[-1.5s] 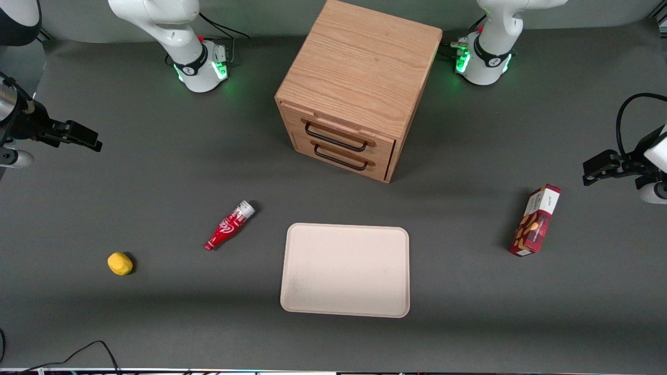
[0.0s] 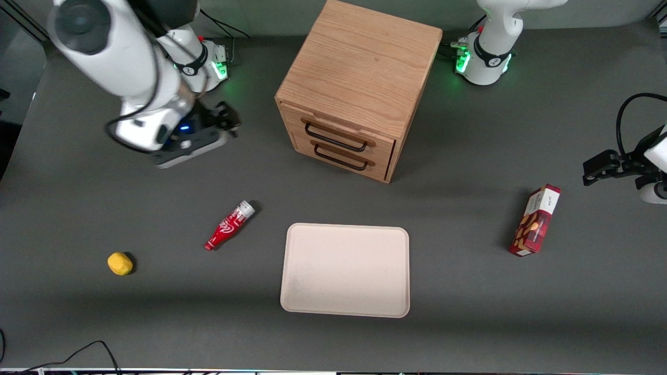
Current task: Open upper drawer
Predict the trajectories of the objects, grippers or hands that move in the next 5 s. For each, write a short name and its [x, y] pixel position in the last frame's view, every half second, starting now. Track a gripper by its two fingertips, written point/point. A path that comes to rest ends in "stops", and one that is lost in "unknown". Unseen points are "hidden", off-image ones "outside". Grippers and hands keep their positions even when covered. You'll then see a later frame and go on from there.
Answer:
upper wooden drawer with black handle: [354, 95] [354, 95] [354, 95] [354, 95] [354, 95] [351, 101] [349, 107] [345, 115] [336, 135] [327, 155] [321, 168]
gripper: [196, 150]/[232, 135] [263, 143]/[293, 120] [299, 149]/[323, 121] [313, 157]/[335, 130] [317, 162]/[337, 136] [316, 169]/[335, 144] [316, 174]/[335, 148] [305, 190]/[325, 164] [291, 212]/[312, 185] [274, 234]/[296, 207] [267, 244]/[290, 217]

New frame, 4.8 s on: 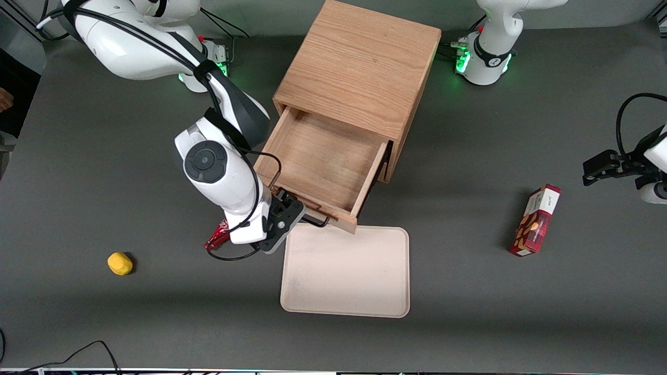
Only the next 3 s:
gripper: [269, 241]/[291, 214] [264, 247]/[287, 220] [263, 250]/[286, 222] [259, 251]/[285, 223] [243, 234]/[274, 208] [138, 186]/[176, 181] unknown

